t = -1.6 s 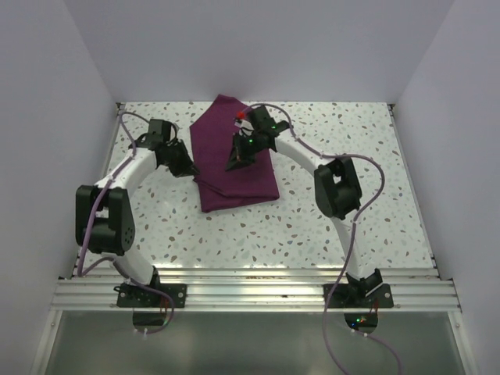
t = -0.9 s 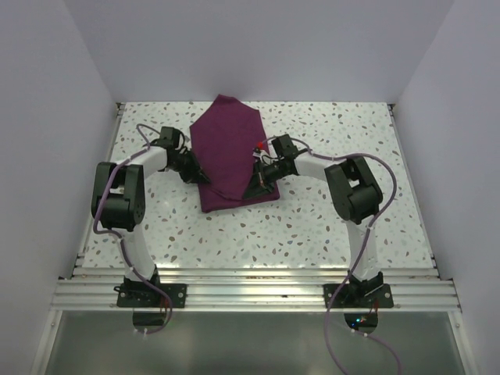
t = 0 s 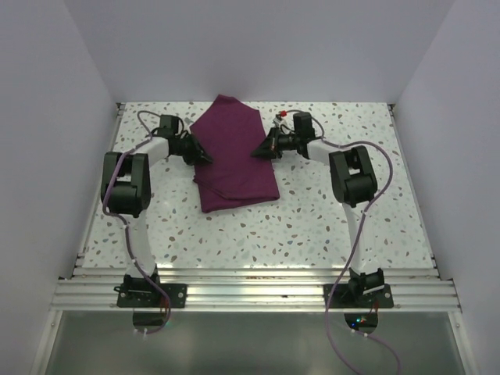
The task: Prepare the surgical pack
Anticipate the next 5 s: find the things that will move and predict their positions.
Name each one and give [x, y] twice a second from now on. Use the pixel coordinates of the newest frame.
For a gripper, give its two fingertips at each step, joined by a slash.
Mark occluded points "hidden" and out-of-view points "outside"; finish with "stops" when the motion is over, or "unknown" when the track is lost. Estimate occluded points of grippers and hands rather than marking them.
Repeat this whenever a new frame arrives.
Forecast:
purple cloth-wrapped pack: [234, 156] [234, 156] [234, 156] [234, 156] [234, 156] [234, 156] [234, 156] [235, 161] [236, 166] [237, 171] [237, 181]
robot's left gripper: [212, 161]/[212, 161] [208, 149]/[208, 149] [199, 129]/[200, 126] [189, 129]/[194, 123] [191, 132]/[197, 126] [192, 130]/[194, 128] [195, 129]/[195, 129] [190, 119]/[190, 119] [196, 139]/[196, 139] [192, 158]/[192, 158] [195, 184]/[195, 184]
robot's right gripper: [251, 155]/[252, 155] [250, 137]/[250, 137] [257, 120]/[259, 123] [260, 114]/[267, 118] [254, 117]/[261, 120] [253, 118]/[255, 120] [253, 118]/[254, 118] [253, 108]/[254, 109] [258, 123]/[259, 123] [264, 140]/[265, 140] [270, 165]/[270, 165]

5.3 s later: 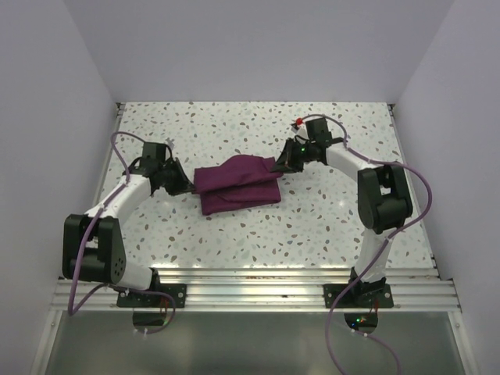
purple cloth-wrapped pack: [237, 184] [237, 184] [237, 184] [237, 183] [237, 181] [238, 188] [240, 199] stops
robot's left gripper: [195, 188]/[195, 188] [183, 195]/[197, 188] [181, 198]/[195, 191] [182, 200]/[197, 193] [173, 194]/[188, 187] [170, 177]/[181, 169] [192, 181]/[200, 175] [214, 161]/[214, 161] [226, 162]/[226, 162] [220, 169]/[220, 169] [216, 182]/[216, 181]
robot's right gripper: [272, 171]/[272, 171] [258, 149]/[271, 152] [241, 150]/[252, 151] [232, 160]/[238, 161] [229, 153]/[229, 153] [232, 189]/[234, 189] [240, 196]/[255, 196] [245, 156]/[245, 156] [247, 166]/[247, 166] [261, 169]/[261, 169] [259, 182]/[259, 182]

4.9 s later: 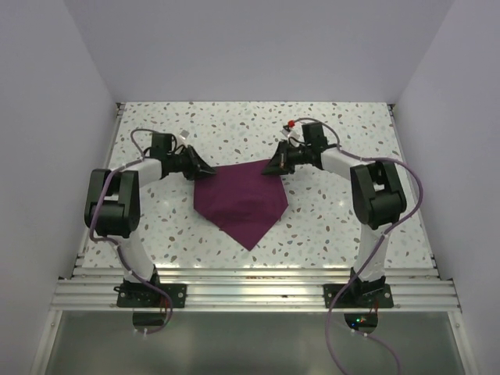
purple cloth-wrapped pack: [240, 199] [240, 199] [240, 199] [238, 195] [232, 184] [233, 184] [230, 182] [228, 182] [226, 181] [224, 180] [219, 181]
robot's left gripper: [216, 173]/[216, 173] [214, 187]/[214, 187] [194, 178]/[197, 176] [185, 189]/[190, 188] [195, 195]/[209, 195] [216, 198]/[230, 203] [216, 197]/[221, 199] [218, 197]/[218, 197] [218, 191]/[218, 191] [221, 187]/[221, 187] [222, 187]/[222, 187]
robot's right gripper: [262, 173]/[262, 173] [265, 196]/[265, 196] [287, 209]/[287, 209] [271, 207]/[272, 208] [259, 167]/[267, 171] [283, 183]/[305, 189] [281, 198]/[303, 204] [259, 199]/[277, 207] [250, 190]/[253, 192] [234, 191]/[235, 192] [214, 175]/[214, 176]

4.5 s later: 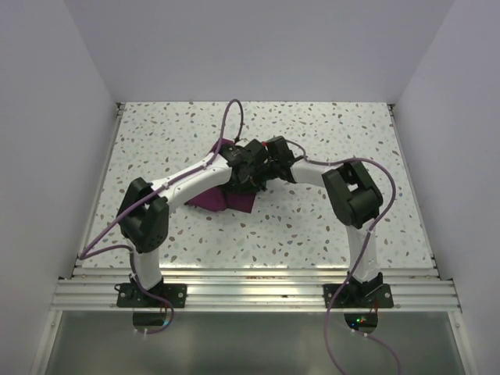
purple cloth-wrapped pack: [223, 180] [218, 181] [213, 182] [208, 183] [209, 183] [206, 183] [204, 189] [201, 198] stops
robot's left gripper: [221, 187]/[221, 187] [222, 187]/[222, 187] [214, 182]/[224, 184] [221, 163]/[241, 168] [219, 164]/[232, 168] [221, 165]/[222, 165] [218, 174]/[218, 174] [213, 185]/[213, 185] stops
robot's right gripper: [233, 190]/[234, 192] [212, 175]/[213, 176] [234, 174]/[236, 176] [243, 168]/[245, 169] [242, 167]/[244, 169] [232, 148]/[246, 157] [236, 155]/[245, 160] [241, 172]/[246, 175] [235, 165]/[239, 169] [235, 168]/[240, 172] [235, 172]/[238, 175]

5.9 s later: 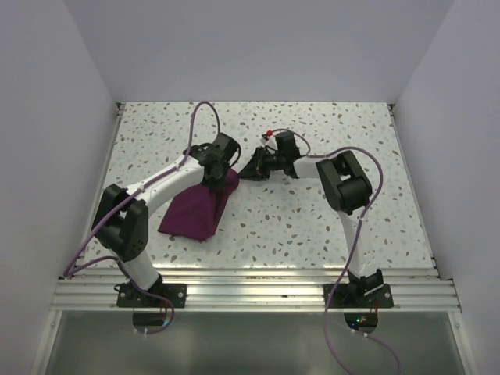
robot's left gripper: [213, 187]/[213, 187] [213, 187]/[213, 187] [214, 187]/[214, 187] [216, 188]/[216, 188] [218, 188]/[218, 188] [212, 180]/[222, 183] [212, 176]/[212, 176] [224, 181]/[224, 181] [221, 175]/[221, 175] [223, 173]/[223, 173] [225, 161]/[225, 161]
robot's right gripper: [239, 175]/[240, 177] [244, 179]/[253, 184] [225, 188]/[225, 188] [219, 185]/[219, 185] [215, 179]/[215, 179] [225, 175]/[226, 175] [224, 177]/[224, 177] [233, 181]/[233, 181] [217, 202]/[217, 202] [225, 213]/[225, 213] [231, 224]/[231, 224]

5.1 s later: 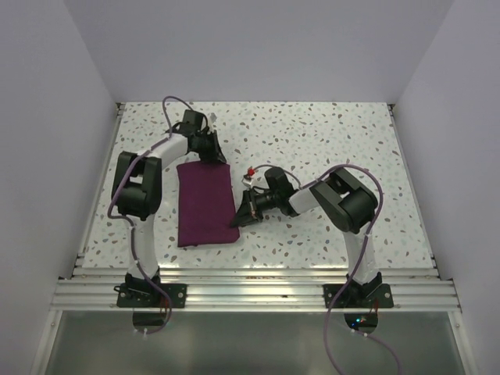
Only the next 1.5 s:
robot's left gripper: [226, 161]/[226, 161] [205, 140]/[206, 140] [158, 176]/[171, 171] [160, 203]/[178, 195]
robot's right gripper: [231, 225]/[231, 225] [227, 222]/[227, 222] [229, 221]/[236, 218] [264, 234]/[288, 227]

